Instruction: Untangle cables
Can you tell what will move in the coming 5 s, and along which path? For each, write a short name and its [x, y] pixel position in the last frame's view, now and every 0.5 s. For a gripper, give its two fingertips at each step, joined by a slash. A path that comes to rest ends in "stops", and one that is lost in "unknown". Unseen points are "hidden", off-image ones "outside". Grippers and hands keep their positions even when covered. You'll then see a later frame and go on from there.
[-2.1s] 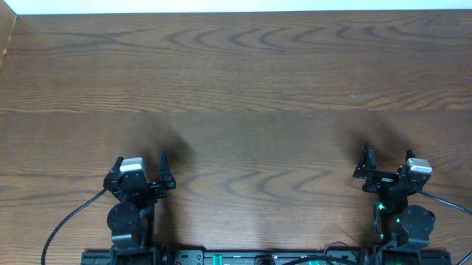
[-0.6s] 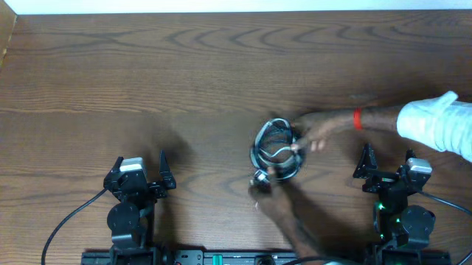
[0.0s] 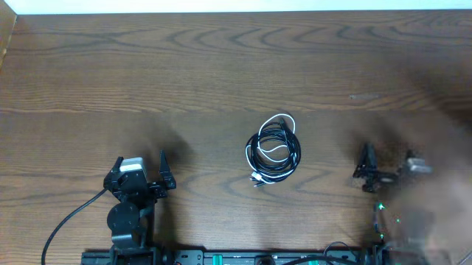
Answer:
robot's left gripper: [123, 157]/[162, 152] [123, 157]/[162, 152] [123, 157]/[162, 152] [123, 157]/[162, 152] [123, 157]/[162, 152] [124, 156]/[164, 152] [141, 136]/[178, 136] [188, 109]/[224, 115] [190, 114]/[226, 125] [187, 132]/[223, 141] [188, 133]/[223, 142]
robot's right gripper: [367, 144]/[406, 150] [367, 144]/[406, 150] [367, 144]/[406, 150] [367, 144]/[406, 150] [367, 144]/[406, 150] [367, 144]/[406, 150] [367, 139]/[403, 143] [344, 147]/[375, 142] [294, 129]/[325, 124] [277, 134]/[305, 134] [267, 156]/[292, 169]

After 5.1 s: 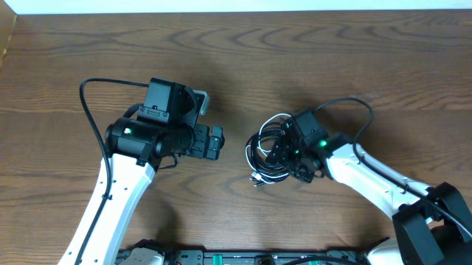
white cable: [271, 149] [261, 142] [257, 139] [269, 143] [273, 145] [274, 145] [241, 138] [176, 117] [157, 117] [174, 130] [188, 136]
long black cable: [274, 152] [262, 148] [256, 143] [271, 134] [279, 134] [284, 135] [286, 128] [209, 131] [165, 138] [186, 152] [218, 184]
short black cable: [274, 150] [261, 146] [255, 140] [266, 138] [272, 140] [275, 142] [254, 132] [189, 125] [171, 131] [196, 140] [215, 151]
robot's left gripper: [188, 133]/[223, 142] [189, 133]/[224, 142] [189, 133]/[224, 141] [199, 124]/[232, 135] [238, 122]/[264, 144] [260, 125]/[279, 142] [228, 125]/[229, 126] [130, 95]/[131, 95] [205, 93]/[206, 94] [290, 153]/[290, 156] [272, 151]/[257, 203]
robot's right gripper: [267, 160]/[289, 172] [277, 162]/[277, 162] [257, 136]/[257, 136] [310, 96]/[310, 96] [318, 99]/[318, 99] [330, 107]/[330, 107] [368, 118]/[368, 118] [456, 140]/[456, 140] [386, 108]/[396, 112] [344, 115]/[356, 116] [328, 117]/[363, 117]

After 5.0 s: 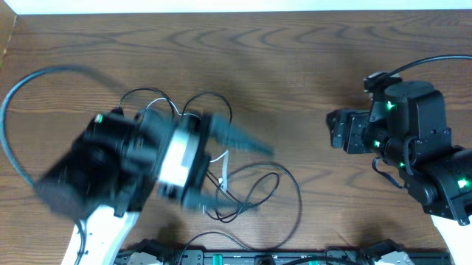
white cable: [188, 136] [184, 138] [184, 138] [184, 138] [184, 138] [184, 138] [188, 134] [195, 124] [358, 97] [360, 131] [336, 132]
long black cable: [218, 184] [209, 180] [209, 180] [209, 180] [209, 180] [209, 180] [208, 178] [205, 174] [249, 169] [258, 166] [258, 166]
short black cable: [215, 151] [208, 151] [208, 151] [208, 151] [208, 151] [208, 151] [208, 149] [209, 146] [242, 128] [261, 127] [261, 127]
robot's left gripper: [272, 151]/[257, 203] [197, 54]/[199, 69] [92, 56]/[96, 59] [102, 104]/[104, 101] [109, 133]/[111, 128] [113, 151]/[117, 144] [115, 154]/[120, 146] [115, 155]/[120, 148] [116, 155]/[121, 148] [132, 149]/[138, 144] [168, 139]/[175, 137]
robot's right gripper: [328, 117]/[363, 117] [286, 138]/[318, 125] [229, 156]/[254, 136] [194, 155]/[219, 137] [184, 154]/[212, 141] [192, 153]/[222, 149] [199, 155]/[201, 155] [249, 80]/[249, 80] [456, 42]/[456, 42] [395, 67]/[395, 67] [345, 109]/[345, 109]

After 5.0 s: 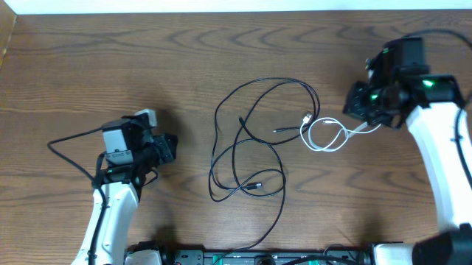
white cable: [336, 132] [339, 146] [339, 146] [336, 146] [336, 146] [336, 144] [352, 131] [454, 88] [456, 105] [459, 121] [460, 127]
robot's left gripper: [168, 139]/[175, 137] [176, 139]/[183, 138] [176, 142]/[184, 141] [176, 142]/[184, 141] [176, 142]/[184, 141] [176, 143]/[184, 142] [176, 143]/[184, 142] [176, 143]/[184, 142] [176, 143]/[184, 142] [177, 148]/[183, 148] [177, 148]/[184, 148]
robot's right gripper: [345, 109]/[345, 109] [300, 127]/[323, 149] [311, 144]/[330, 171] [326, 149]/[342, 180] [336, 134]/[352, 159] [340, 146]/[342, 149] [350, 123]/[350, 123] outside outside outside [452, 65]/[454, 97]

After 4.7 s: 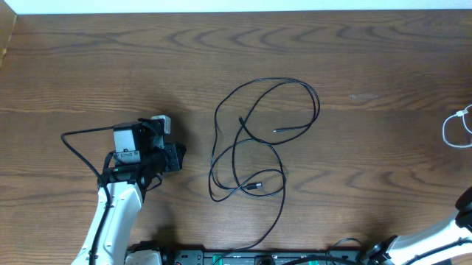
long black cable: [258, 166] [258, 166] [258, 166] [258, 166] [258, 166] [258, 166] [257, 166] [257, 166] [263, 162] [293, 149] [317, 156]
short black cable: [261, 127] [261, 127] [261, 127] [261, 127] [261, 127] [261, 127] [260, 127] [260, 127] [269, 123] [278, 114] [276, 112]
robot's left gripper: [177, 148]/[183, 148] [176, 145]/[183, 145] [181, 132]/[189, 132] [177, 132]/[186, 132] [177, 134]/[186, 134] [177, 135]/[186, 134] [177, 135]/[186, 134] [177, 135]/[186, 135] [177, 135]/[186, 134] [177, 135]/[187, 135] [194, 136]/[203, 137]
robot's right gripper: outside [370, 68]/[383, 93] [285, 110]/[315, 101] [252, 152]/[273, 128] [232, 141]/[254, 120] [230, 132]/[254, 129] [225, 132]/[244, 131] [231, 127]/[231, 127] [265, 129]/[265, 129] [364, 22]/[364, 22] [404, 27]/[404, 27]

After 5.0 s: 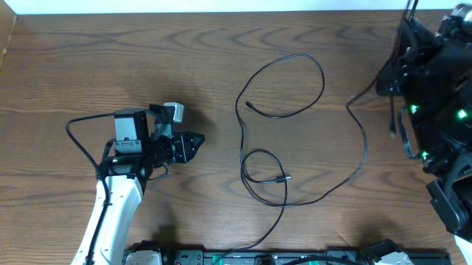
long black cable: [317, 156] [322, 160] [320, 168] [319, 169] [317, 172] [316, 174] [309, 178] [294, 186] [286, 189] [279, 191] [274, 191]
short black cable: [276, 112] [276, 112] [276, 112] [276, 112] [276, 110] [255, 100] [214, 93] [199, 102] stops
robot's left gripper: [194, 136]/[203, 137] [199, 121]/[208, 124] [232, 125]/[246, 134] [232, 132]/[247, 139] [249, 144]/[253, 147] [221, 84]/[222, 84] [156, 66]/[157, 66] [158, 69]/[159, 69] stops
robot's right gripper: [404, 27]/[404, 27] [408, 71]/[408, 71] [399, 93]/[399, 93] [398, 97]/[398, 97] [397, 103]/[397, 103] [399, 109]/[399, 109] [391, 107]/[391, 107] [304, 142]/[304, 142] [270, 185]/[270, 185] [246, 181]/[249, 176] [232, 188]/[251, 169]

